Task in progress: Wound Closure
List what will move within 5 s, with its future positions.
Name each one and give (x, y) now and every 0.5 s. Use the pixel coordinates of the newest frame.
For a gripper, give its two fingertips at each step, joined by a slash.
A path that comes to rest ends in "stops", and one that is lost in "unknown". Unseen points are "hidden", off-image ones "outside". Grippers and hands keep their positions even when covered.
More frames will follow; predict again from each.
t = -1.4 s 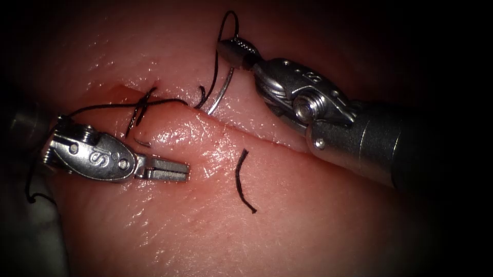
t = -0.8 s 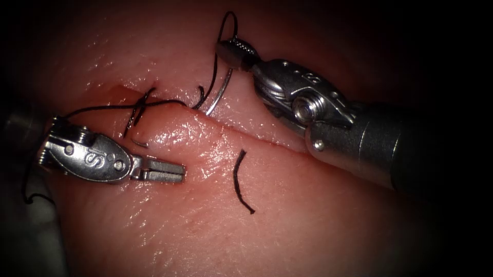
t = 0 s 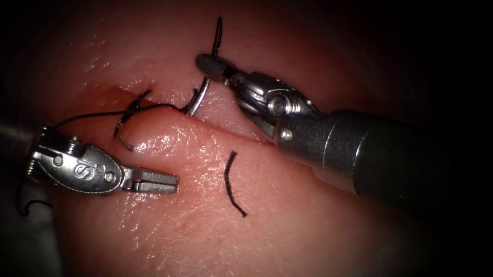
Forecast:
curved metal suture needle: (179, 117) (163, 125) (150, 133) (147, 134) (143, 134) (155, 132) (157, 132) (158, 131) stops
black suture thread: (134, 109) (123, 112) (119, 112) (119, 105) (119, 98) (125, 102) (126, 102) (129, 102) (131, 102) stops
left gripper: (178, 180)/(176, 189) (171, 184)/(169, 193) (169, 188)/(167, 197) (169, 184)/(168, 193) (170, 179)/(169, 189) (159, 179)/(157, 189) (129, 184)/(127, 193) (131, 165)/(128, 185) (134, 145)/(129, 178) (144, 147)/(140, 174) (154, 148)/(150, 169)
right gripper: (197, 60)/(200, 58) (177, 61)/(180, 58) (159, 75)/(162, 73) (152, 82)/(155, 80) (146, 89)/(149, 86) (176, 70)/(203, 61) (208, 69)/(232, 59) (214, 78)/(238, 67) (220, 86)/(243, 75) (210, 104)/(236, 84) (200, 121)/(229, 94)

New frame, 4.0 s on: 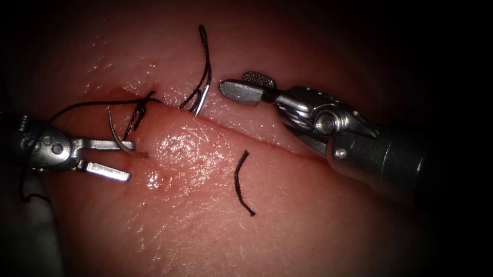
curved metal suture needle: (159, 131) (160, 131) (161, 132) (162, 132) (162, 133) (160, 132) (153, 132) (140, 134) (127, 136) (119, 125) (109, 108)
black suture thread: (131, 102) (131, 100) (130, 98) (130, 97) (131, 96) (127, 97) (120, 101) (120, 104) (120, 106) (121, 98) (117, 95)
left gripper: (134, 145)/(129, 178) (144, 147)/(140, 174) (154, 148)/(150, 169) (162, 149)/(159, 165) (162, 145)/(158, 162) (161, 145)/(156, 161) (156, 150)/(150, 167) (150, 155)/(144, 175) (143, 159)/(137, 183) (142, 146)/(136, 173) (129, 141)/(127, 169)
right gripper: (220, 86)/(243, 75) (210, 104)/(236, 84) (200, 121)/(229, 94) (190, 141)/(220, 105) (176, 167)/(204, 124) (167, 186)/(193, 141) (168, 190)/(193, 148) (171, 187)/(194, 149) (175, 185)/(194, 150) stops

